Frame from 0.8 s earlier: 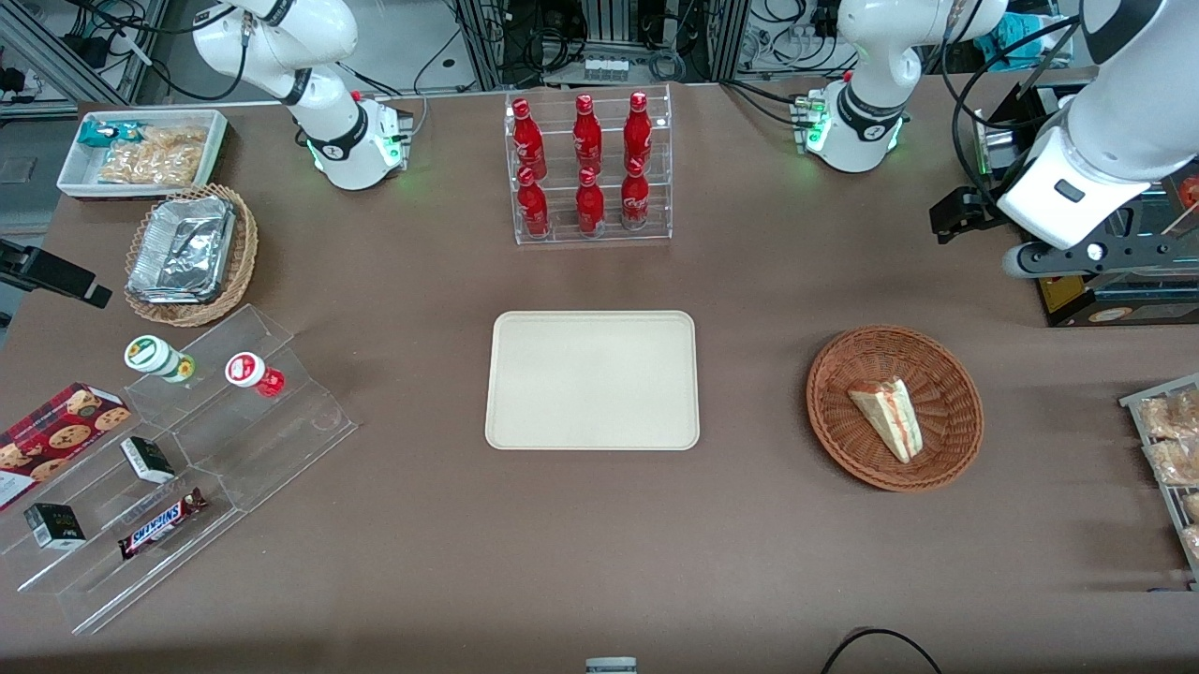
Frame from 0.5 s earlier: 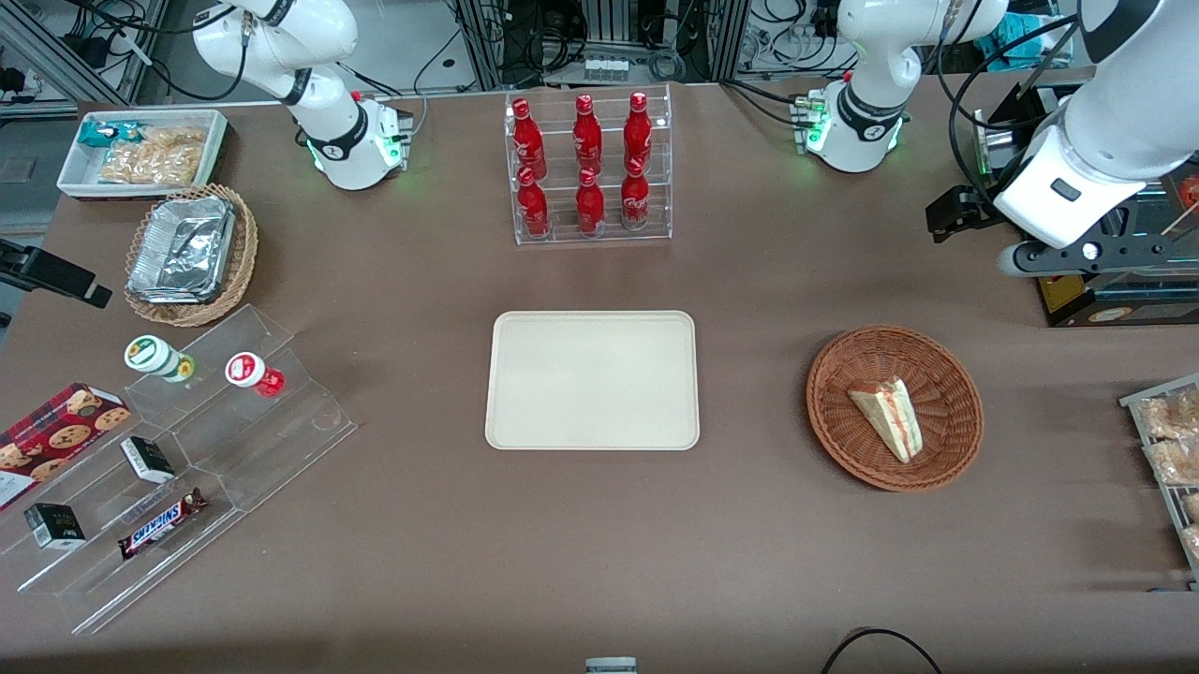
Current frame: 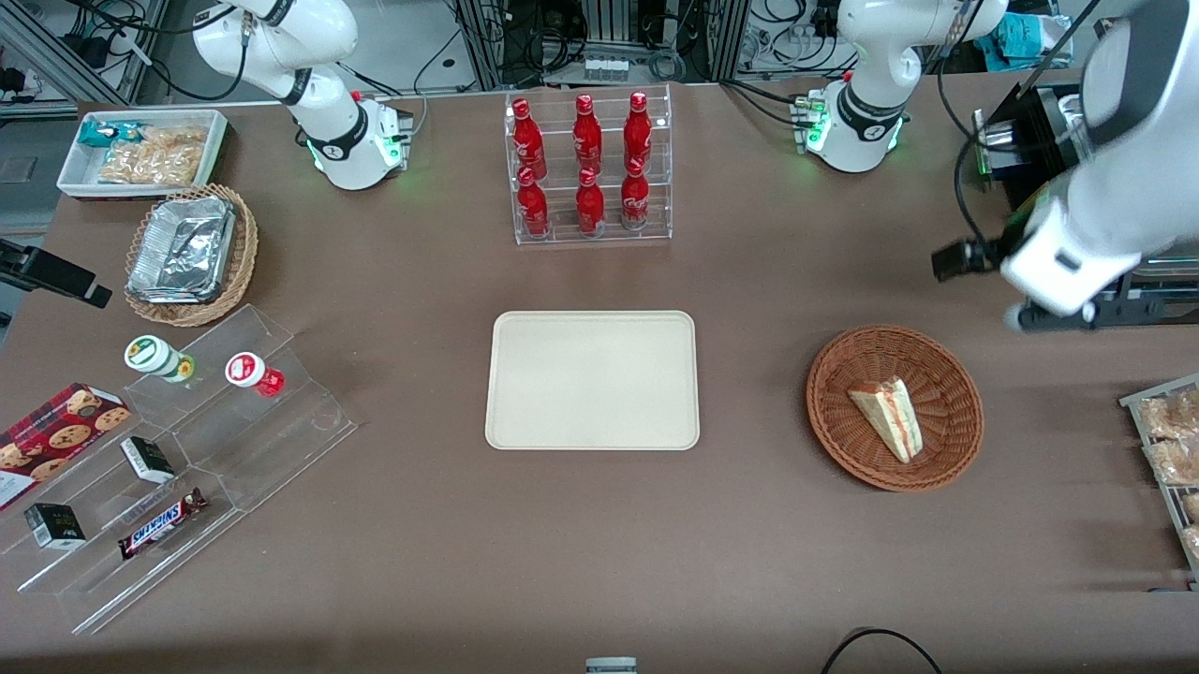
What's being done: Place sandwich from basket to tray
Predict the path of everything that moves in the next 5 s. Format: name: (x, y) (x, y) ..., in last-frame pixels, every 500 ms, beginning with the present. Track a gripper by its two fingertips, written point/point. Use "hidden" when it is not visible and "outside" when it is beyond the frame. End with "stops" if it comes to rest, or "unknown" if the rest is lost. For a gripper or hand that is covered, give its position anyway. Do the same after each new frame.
triangular sandwich: (888, 416) (888, 416) (888, 416) (888, 411) (823, 390) (742, 367) hidden (598, 395) stops
gripper: (942, 279)/(1016, 272) (917, 391)/(969, 366) (891, 419)/(934, 389) (872, 417)/(904, 393) (862, 399)/(876, 392) (693, 355)/(703, 354) (597, 366)/(605, 367) (590, 380)/(609, 381) (643, 416)/(700, 410) (855, 356)/(929, 353) (954, 261)/(1033, 254)

